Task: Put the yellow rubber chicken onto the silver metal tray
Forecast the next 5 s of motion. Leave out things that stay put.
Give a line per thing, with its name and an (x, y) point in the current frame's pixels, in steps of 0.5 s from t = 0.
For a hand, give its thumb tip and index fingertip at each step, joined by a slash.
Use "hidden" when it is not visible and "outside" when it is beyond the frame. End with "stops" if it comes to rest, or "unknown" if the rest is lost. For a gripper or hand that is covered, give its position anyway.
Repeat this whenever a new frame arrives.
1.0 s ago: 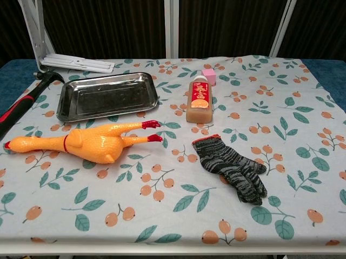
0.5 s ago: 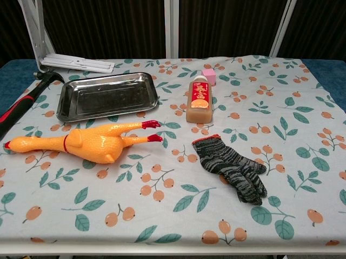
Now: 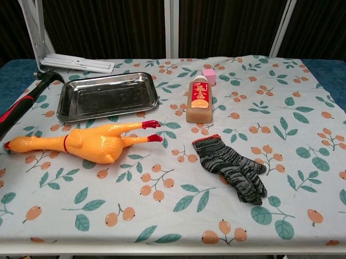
yellow rubber chicken: (88, 143) (88, 143) (88, 143) (85, 142) (84, 129) (115, 93) (149, 69) (154, 59) (152, 60) (153, 64) (154, 59)
left robot hand: outside (43, 153)/(68, 106) (49, 155)/(67, 128) (49, 154)/(57, 138) (45, 144)/(49, 131) (68, 112)/(72, 97) (103, 86)/(108, 69) (109, 74)/(112, 56) (108, 72)/(112, 54) stops
right robot hand: outside outside outside outside outside outside (277, 67)/(261, 3) (207, 78)/(161, 16) (195, 80)/(162, 31) (191, 86)/(164, 42) (199, 77)/(172, 26)

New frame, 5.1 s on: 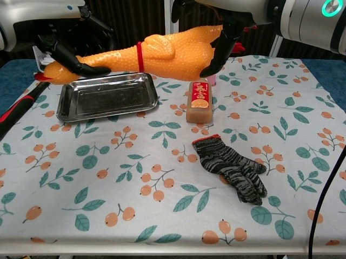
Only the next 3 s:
yellow rubber chicken: (155, 57) (154, 60) (154, 73) (154, 57) (129, 59) (108, 67) (109, 81)
left robot hand: (110, 70)/(113, 53) (109, 71)/(113, 54) (109, 72)/(113, 55) (108, 67)/(110, 50) (91, 68)/(92, 53) (82, 75)/(79, 64) (86, 90)/(85, 78)
right robot hand: (201, 74)/(174, 22) (197, 79)/(172, 38) (192, 101)/(168, 60) (198, 76)/(171, 33) (252, 57)/(235, 1) (314, 54)/(322, 3) outside

